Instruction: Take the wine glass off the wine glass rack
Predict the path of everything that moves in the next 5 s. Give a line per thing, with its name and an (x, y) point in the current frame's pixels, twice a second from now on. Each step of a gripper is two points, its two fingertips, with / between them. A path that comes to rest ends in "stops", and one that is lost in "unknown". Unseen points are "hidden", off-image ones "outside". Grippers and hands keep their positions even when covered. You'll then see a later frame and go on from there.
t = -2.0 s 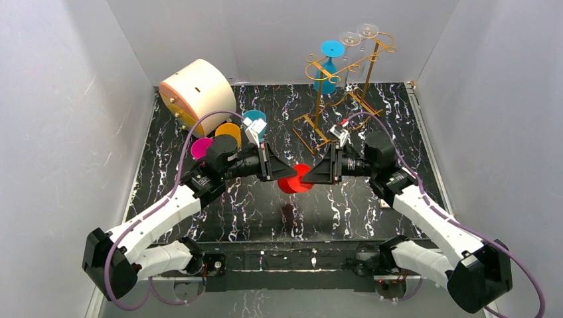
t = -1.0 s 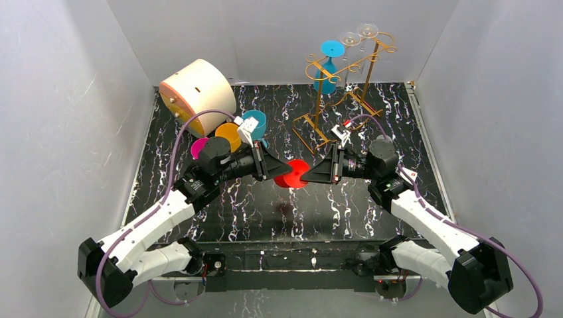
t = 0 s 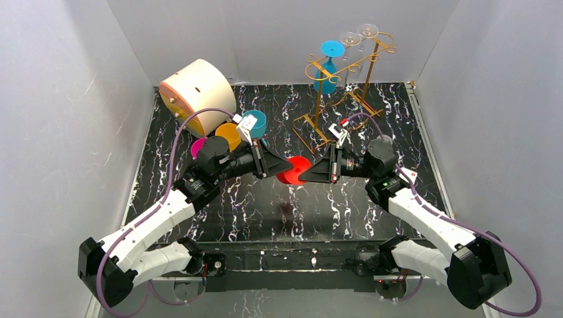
robot's left gripper: (293, 165)/(293, 165) (284, 169)/(293, 173) (270, 161)/(285, 163) (244, 155)/(270, 149) (257, 150)/(277, 140) (278, 155)/(289, 151) (284, 167)/(290, 165) (285, 168)/(286, 168) (284, 168)/(285, 168) (281, 165)/(283, 165) (274, 164)/(275, 164)
robot's right gripper: (298, 176)/(298, 176) (300, 177)/(300, 177) (304, 188)/(304, 188) (310, 204)/(310, 204) (313, 203)/(313, 203) (316, 200)/(316, 200) (316, 196)/(316, 196) (319, 194)/(319, 194) (317, 196)/(317, 193) (318, 199)/(316, 191) (316, 196)/(314, 185)

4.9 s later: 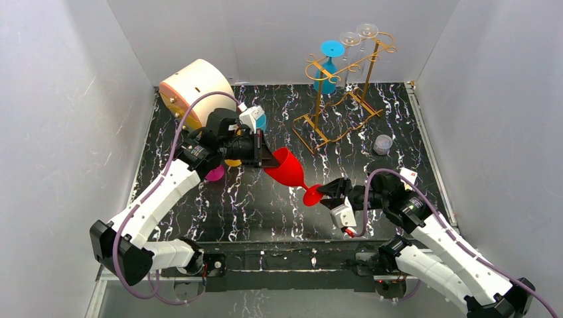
red wine glass: (289, 172) (278, 170) (265, 166) (248, 168) (237, 168) (232, 166) stops
robot's left gripper: (278, 164)/(279, 164) (265, 162)/(266, 162) (248, 160)/(249, 159) (228, 163)/(229, 162) (218, 162)/(220, 162) (215, 161)/(217, 161) (215, 164)/(223, 162) (209, 158)/(228, 155) (201, 149)/(227, 145) (195, 147)/(224, 143) (190, 145)/(220, 142)
robot's right gripper: (319, 201)/(315, 190) (313, 188)/(314, 176) (313, 161)/(332, 144) (308, 151)/(329, 154) (333, 151)/(353, 162) (340, 148)/(359, 161) (331, 154)/(352, 165) (328, 159)/(350, 168) (310, 160)/(332, 167) (289, 135)/(310, 141) (288, 131)/(309, 137)

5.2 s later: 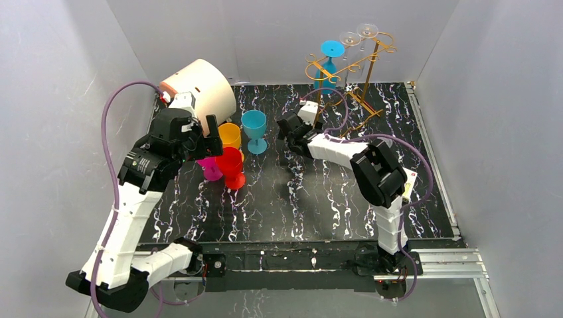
blue wine glass: (328, 69) (330, 71) (339, 77) (339, 77) (340, 76) (345, 79) (350, 81) stops
gold wire wine glass rack: (345, 93) (349, 94) (358, 96) (358, 95) (361, 93) (363, 96) stops
robot's left gripper: (190, 145)/(220, 142) (190, 145)/(220, 142) (191, 146)/(220, 142) (190, 146)/(220, 143) (190, 147)/(220, 143) (190, 147)/(220, 143) (190, 147)/(220, 143) (190, 148)/(220, 145) (207, 142)/(236, 141) (212, 143)/(240, 141) (213, 143)/(240, 141)
robot's right gripper: (289, 132)/(310, 137) (300, 145)/(320, 149) (322, 161)/(343, 167) (323, 159)/(346, 165) (307, 145)/(329, 148) (320, 148)/(341, 151) (329, 159)/(351, 163) (340, 168)/(362, 175) (331, 161)/(350, 167) (330, 97)/(348, 99) (318, 83)/(343, 83)

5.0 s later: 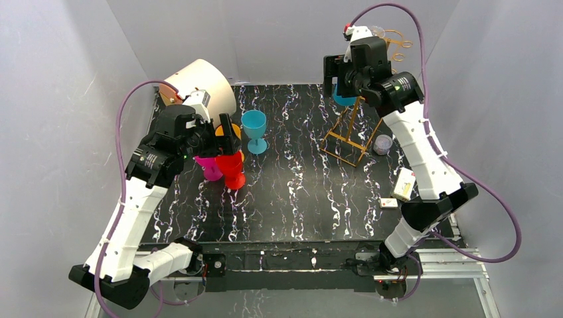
blue wine glass: (350, 81) (350, 81) (347, 85) (342, 96) (342, 99) (342, 99) (342, 99) (342, 99) (349, 101) (354, 97) (349, 93)
gold wire wine glass rack: (364, 100) (364, 100) (362, 102) (360, 111) stops
robot's right gripper: (324, 87)/(351, 84) (323, 91)/(348, 87) (319, 102)/(341, 96) (322, 123)/(343, 116) (323, 104)/(346, 99) (342, 67)/(364, 73) (352, 73)/(366, 82) (353, 77)/(360, 82) (357, 72)/(357, 72) (351, 73)/(351, 73) (351, 67)/(351, 67)

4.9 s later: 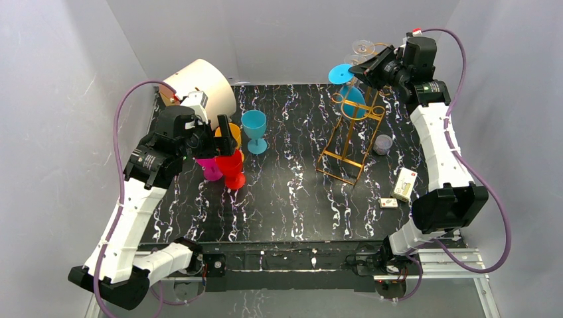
blue wine glass: (349, 93) (347, 91) (345, 90) (342, 95) (332, 94) (312, 98) (285, 130) (289, 167) stops
robot's left gripper: (206, 144)/(236, 142) (206, 143)/(236, 142) (206, 143)/(236, 141) (207, 143)/(236, 141) (207, 143)/(236, 141) (213, 141)/(241, 138) (235, 139)/(256, 139) (268, 160)/(277, 162) (283, 169)/(284, 169) stops
robot's right gripper: (351, 69)/(351, 69) (352, 66)/(352, 66) (349, 65)/(349, 65) (345, 69)/(345, 69) (336, 71)/(336, 71) (309, 75)/(309, 75) (281, 131)/(281, 131) (288, 157)/(288, 157) (289, 161)/(289, 161) (295, 176)/(298, 173) (291, 174)/(292, 173)

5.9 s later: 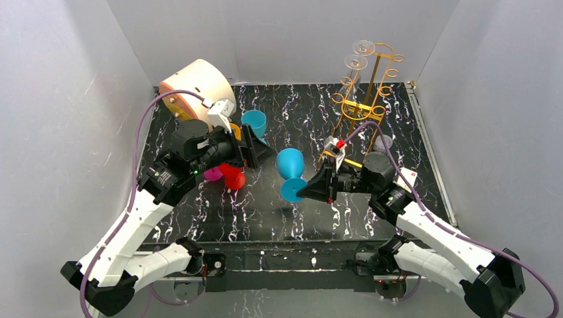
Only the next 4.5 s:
blue wine glass: (291, 173) (285, 181) (283, 180) (284, 174) (283, 172) (281, 171) (279, 170) (276, 167) (273, 165) (272, 163)
robot's left gripper: (254, 148)/(276, 150) (239, 150)/(265, 145) (242, 147)/(264, 137) (257, 157)/(273, 150) (266, 162)/(272, 160) (268, 163)/(269, 162) (266, 159)/(267, 159) (262, 155)/(263, 155) (256, 155)/(257, 155) (253, 154)/(255, 154)
robot's right gripper: (296, 191)/(296, 191) (299, 207)/(299, 207) (300, 209)/(300, 209) (301, 198)/(301, 198) (301, 194)/(301, 194) (301, 192)/(301, 192) (302, 196)/(299, 188) (306, 200)/(302, 180) (309, 204)/(312, 177) (319, 173)/(341, 167)

